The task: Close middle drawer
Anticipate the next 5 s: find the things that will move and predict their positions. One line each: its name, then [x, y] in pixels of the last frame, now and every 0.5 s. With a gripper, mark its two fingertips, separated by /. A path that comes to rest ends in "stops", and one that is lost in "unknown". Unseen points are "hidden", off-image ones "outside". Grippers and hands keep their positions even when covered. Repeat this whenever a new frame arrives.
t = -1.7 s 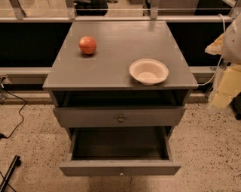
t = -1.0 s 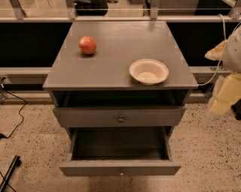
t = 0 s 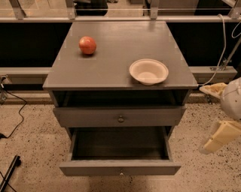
robot gripper: [200, 89]/[202, 152] [198, 97]/[200, 160] [192, 106]/[192, 167] [183, 116]/[181, 175] [174, 127]/[171, 183] [172, 127]/[169, 181] [166, 134]/[163, 179] [159, 148]/[156, 175] [155, 159]/[152, 173] [152, 165]/[151, 174] [149, 172]/[149, 174]

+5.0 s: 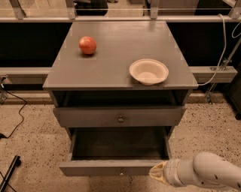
gray drawer with knob: [120, 152] [120, 152] [120, 152] [120, 152] [120, 152] [120, 151] [120, 149] [120, 147] [120, 144] [120, 144] [120, 142]
robot gripper: [149, 172]/[149, 174] [145, 176]/[145, 178] [141, 180]/[141, 182] [137, 178]/[137, 181] [135, 176]/[135, 178] [134, 173]/[134, 175] [133, 168]/[133, 170] [132, 163]/[132, 166] [130, 160]/[130, 162] [130, 160]/[130, 162] [130, 157]/[130, 159]

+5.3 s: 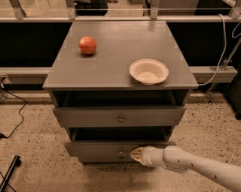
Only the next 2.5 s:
gray drawer with knob: [120, 141] [120, 138] [120, 136] stops
robot gripper: [131, 153]/[131, 156] [130, 148]/[130, 150] [129, 144]/[129, 145] stops

